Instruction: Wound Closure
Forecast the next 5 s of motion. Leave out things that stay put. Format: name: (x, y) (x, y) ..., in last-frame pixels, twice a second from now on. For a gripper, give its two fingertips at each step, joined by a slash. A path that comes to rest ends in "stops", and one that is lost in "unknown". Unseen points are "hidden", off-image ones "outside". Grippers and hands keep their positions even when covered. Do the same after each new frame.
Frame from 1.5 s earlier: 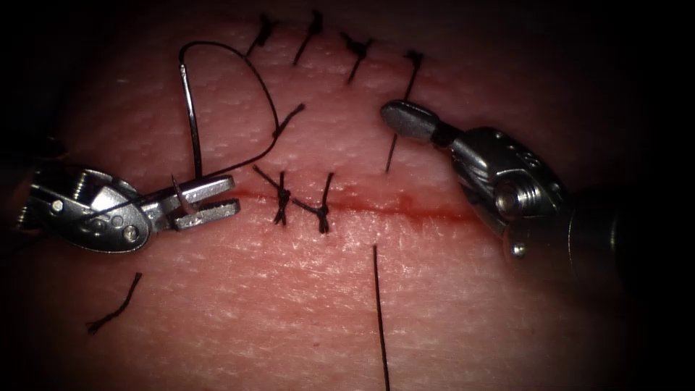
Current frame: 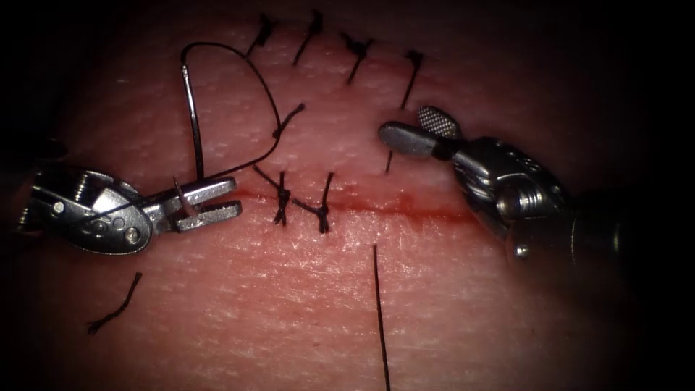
black suture thread: (376, 252) (376, 252) (376, 252) (376, 252) (376, 252) (376, 249) (377, 245) (378, 238) (380, 230) (381, 226) (382, 224)
right gripper: (380, 129)/(419, 109) (372, 129)/(412, 109) (365, 129)/(404, 110) (366, 129)/(394, 115) (367, 128)/(384, 121) (367, 116)/(379, 110) (367, 104)/(374, 100) (372, 91)/(379, 86) (377, 70)/(383, 65) (380, 65)/(386, 61) (380, 60)/(403, 50)

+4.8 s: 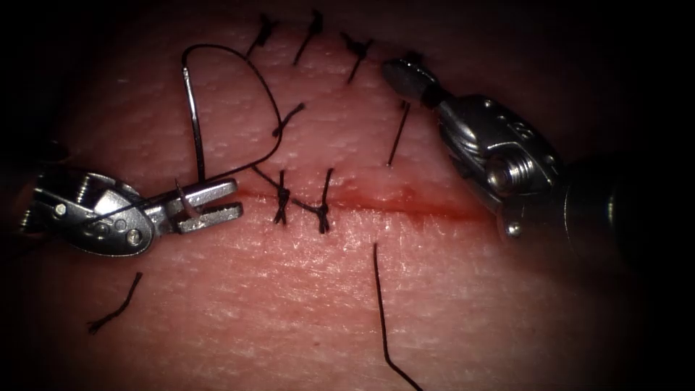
curved suture needle: (192, 146) (192, 146) (184, 141) (172, 128) (163, 104) (157, 78) (144, 111) (128, 148) (125, 155) stops
left gripper: (236, 185)/(241, 210) (236, 185)/(241, 210) (226, 178)/(231, 203) (213, 167)/(217, 191) (199, 145)/(205, 163) (187, 115)/(201, 123) (163, 80)/(144, 153) (127, 67)/(90, 121) outside outside (156, 103)/(141, 202)
right gripper: (382, 65)/(389, 61) (376, 53)/(423, 35) (390, 80)/(441, 55) (412, 148)/(461, 113) (431, 220)/(480, 175) (435, 226)/(484, 179) (435, 227)/(484, 181) (429, 230)/(479, 184) (424, 232)/(473, 186) (419, 238)/(468, 190) (416, 241)/(464, 192)

